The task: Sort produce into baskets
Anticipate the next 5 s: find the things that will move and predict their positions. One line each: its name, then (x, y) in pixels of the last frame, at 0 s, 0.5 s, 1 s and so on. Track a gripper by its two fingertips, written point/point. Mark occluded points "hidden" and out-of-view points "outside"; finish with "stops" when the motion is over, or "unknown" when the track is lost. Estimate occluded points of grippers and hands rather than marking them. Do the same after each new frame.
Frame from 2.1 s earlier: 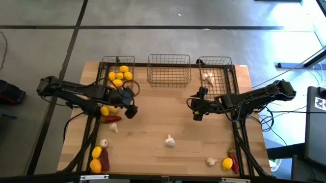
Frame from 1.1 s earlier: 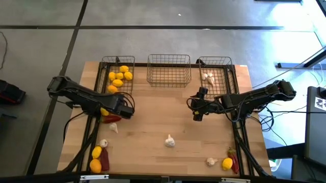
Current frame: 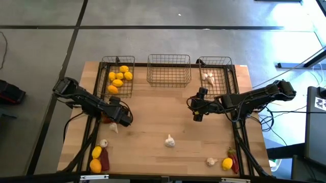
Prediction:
robot's left gripper: (108, 106)/(117, 109) (110, 109)/(119, 112) (110, 107)/(119, 111) (109, 103)/(117, 108) (115, 104)/(122, 110) (130, 108)/(136, 114) (137, 106)/(142, 114) (130, 103)/(134, 111) (128, 99)/(132, 108) (129, 101)/(133, 109) (133, 102)/(136, 110)

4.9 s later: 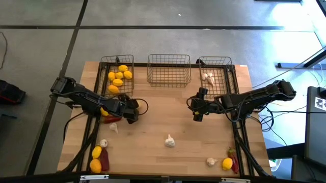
pale yellow potato: (136, 104) (138, 105) (141, 104) (140, 97) (129, 82) (121, 73) (121, 75) (123, 79) (125, 80) stops
robot's left gripper: (132, 102)/(136, 110) (135, 103)/(138, 110) (137, 102)/(140, 109) (138, 96)/(142, 102) (124, 81)/(130, 86) (115, 73)/(122, 76) (117, 76)/(124, 79) (116, 78)/(122, 81) (116, 78)/(123, 81) (116, 76)/(123, 80) (126, 85)/(131, 91)

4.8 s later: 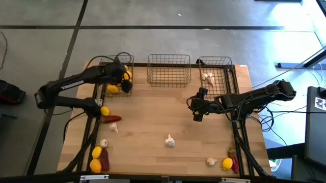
red chili pepper: (111, 119) (111, 119) (111, 119) (111, 119) (111, 119) (111, 119) (111, 119) (112, 119) (113, 119) (120, 119) (132, 118)
robot's left gripper: (122, 79)/(129, 84) (129, 94)/(133, 101) (130, 103)/(133, 111) (125, 111)/(128, 120) (124, 113)/(127, 122) (118, 114)/(121, 122) (113, 116)/(116, 123) (113, 118)/(115, 122) (117, 118)/(118, 121) (124, 119)/(125, 122) (135, 117)/(136, 121)

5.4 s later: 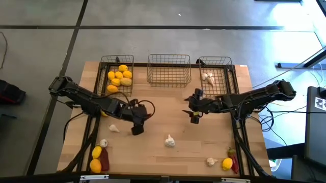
red chili pepper: (143, 117) (151, 112) (159, 107) (168, 102) (168, 103) (168, 103) (168, 103) (169, 102) (172, 94) (177, 79) (180, 63)
robot's left gripper: (146, 116)/(146, 120) (159, 109)/(159, 113) (168, 100)/(169, 105) (171, 99)/(172, 103) (171, 100)/(172, 104) (171, 101)/(172, 105) (171, 100)/(172, 104) (171, 100)/(172, 104) (159, 97)/(161, 105) (154, 100)/(157, 107) (154, 100)/(156, 107)
robot's right gripper: (183, 110)/(184, 100) (180, 111)/(181, 99) (175, 108)/(176, 97) (168, 111)/(169, 101) (168, 107)/(169, 99) (172, 105)/(174, 94) (166, 109)/(167, 99) (166, 105)/(167, 101) (169, 96)/(170, 92) (177, 75)/(179, 71) (178, 64)/(180, 61)

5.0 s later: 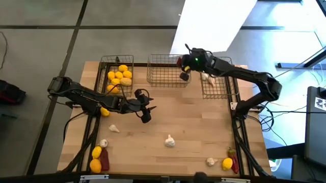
red chili pepper: (180, 63) hidden hidden hidden hidden (166, 70) stops
robot's left gripper: (154, 100)/(156, 107) (154, 100)/(156, 107) (154, 100)/(156, 107) (154, 100)/(156, 107) (154, 100)/(156, 107) (154, 100)/(156, 107) (154, 100)/(156, 107) (155, 106)/(157, 113) (165, 125)/(166, 132) (168, 139)/(167, 147) (167, 137)/(167, 144)
robot's right gripper: (178, 64)/(180, 61) (172, 60)/(174, 57) (173, 68)/(174, 65) (173, 73)/(174, 70) (172, 73)/(174, 68) (173, 75)/(174, 68) (179, 95)/(179, 87) (180, 119)/(178, 111) (180, 127)/(178, 119) (178, 130)/(176, 122) (176, 131)/(174, 123)

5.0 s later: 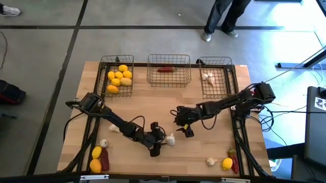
large white garlic bulb: (170, 140) (171, 140) (173, 139) (173, 138) (175, 135) (177, 129) (181, 117) (196, 86) (205, 70) (207, 75) (209, 80)
robot's left gripper: (167, 137)/(167, 144) (167, 131)/(168, 139) (168, 131)/(168, 138) (168, 129)/(169, 136) (168, 129)/(169, 136) (168, 129)/(169, 136) (164, 124)/(165, 132) (163, 121)/(164, 129) (165, 115)/(166, 123) stops
robot's right gripper: (176, 131)/(174, 123) (177, 132)/(175, 125) (179, 141)/(176, 134) (178, 141)/(176, 134) (177, 139)/(176, 133) (178, 133)/(178, 133) (184, 119)/(184, 119) (199, 83)/(200, 83) (213, 73)/(213, 72) (214, 83)/(214, 83) (213, 87)/(213, 87)

